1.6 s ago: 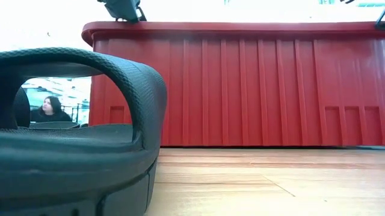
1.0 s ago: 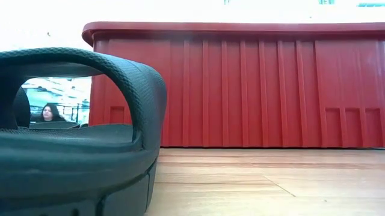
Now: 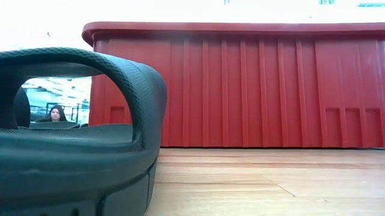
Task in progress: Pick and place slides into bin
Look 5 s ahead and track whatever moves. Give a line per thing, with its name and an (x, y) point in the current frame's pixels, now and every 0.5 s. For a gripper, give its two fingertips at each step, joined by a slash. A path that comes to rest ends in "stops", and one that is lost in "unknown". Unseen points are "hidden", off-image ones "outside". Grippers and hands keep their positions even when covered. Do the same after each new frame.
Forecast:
black slide sandal: (73, 133) (73, 133) (73, 133) (73, 133) (73, 133) (73, 133) (84, 120) hidden hidden hidden (220, 0)
left gripper: outside outside outside (63, 0)/(96, 19) (34, 12)/(79, 54) (13, 75)/(59, 110) (43, 44)/(93, 80) outside outside outside (196, 0)/(179, 6)

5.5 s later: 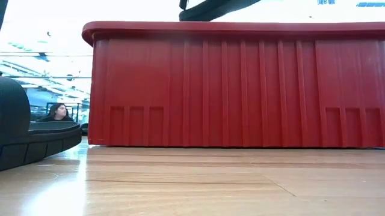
black slide sandal: (226, 0) (236, 6) (250, 8) (251, 10) (249, 12) (248, 13) (257, 20) (263, 24) hidden hidden hidden
left gripper: (202, 0)/(183, 13) (208, 9)/(189, 22) (215, 18)/(197, 28) (215, 19)/(197, 28) (213, 20)/(196, 30) (211, 21)/(194, 31) (202, 9)/(190, 13) (196, 0)/(187, 0) outside outside outside
right gripper: outside (277, 0)/(313, 5) (278, 0)/(315, 8) (276, 4)/(314, 14) (273, 10)/(310, 20) (272, 18)/(307, 27) (277, 26)/(308, 32) (285, 44)/(310, 46) (294, 66)/(315, 66) (299, 74)/(320, 74) (304, 81)/(325, 81)

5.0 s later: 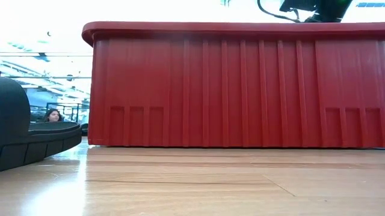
right gripper: (304, 81)/(325, 81) (304, 76)/(329, 76) (304, 71)/(332, 71) (282, 73)/(308, 73) (253, 81)/(274, 81) (257, 95)/(276, 95) (265, 100)/(283, 100) (265, 90)/(283, 90) (259, 108)/(277, 108) (262, 111)/(280, 111) (262, 106)/(280, 106)

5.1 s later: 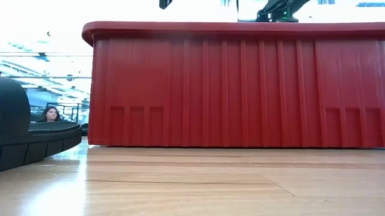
red plastic bin: (239, 85) (252, 84) (256, 83) (257, 83) (257, 83) (257, 83) (256, 83) (248, 83) (240, 84) stops
left gripper: (169, 4)/(162, 9) (169, 4)/(162, 9) (169, 4)/(162, 9) (172, 19)/(160, 22) (176, 39)/(158, 39) (163, 55)/(145, 55) (150, 75)/(135, 75) (153, 55)/(141, 55) (156, 35)/(146, 35) outside outside
right gripper: (262, 105)/(280, 105) (272, 105)/(290, 105) (274, 93)/(292, 93) (272, 78)/(290, 78) (271, 63)/(289, 63) (271, 63)/(289, 63) (286, 75)/(304, 75) (283, 63)/(301, 63) (280, 50)/(298, 50) (303, 26)/(314, 25) (321, 11)/(326, 9)

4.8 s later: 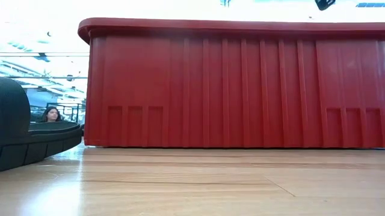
black slide sandal: (25, 130) (25, 130) (25, 130) (25, 130) (26, 130) (25, 118) (33, 31) hidden hidden hidden hidden
left gripper: outside outside outside (0, 105)/(12, 114) (0, 111)/(8, 118) (0, 100)/(10, 106) (0, 9)/(18, 15) outside outside outside (242, 64)/(230, 67)
right gripper: (321, 10)/(325, 8) (321, 12)/(326, 10) (322, 13)/(327, 11) (323, 15)/(328, 13) (323, 15)/(328, 13) (323, 15)/(328, 13) (322, 14)/(327, 12) (321, 14)/(326, 12) (318, 16)/(324, 13) (301, 14)/(323, 15) (292, 14)/(322, 17)

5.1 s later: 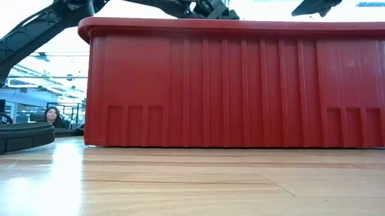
left gripper: (244, 72)/(232, 75) (241, 99)/(229, 102) (247, 108)/(223, 111) (244, 108)/(217, 111) (247, 69)/(223, 72) outside outside outside outside outside (0, 33)/(9, 29)
right gripper: (292, 15)/(322, 17) (294, 19)/(325, 19) (294, 18)/(324, 18) (293, 17)/(324, 17) (297, 17)/(324, 18) (313, 12)/(317, 11) outside outside outside outside outside

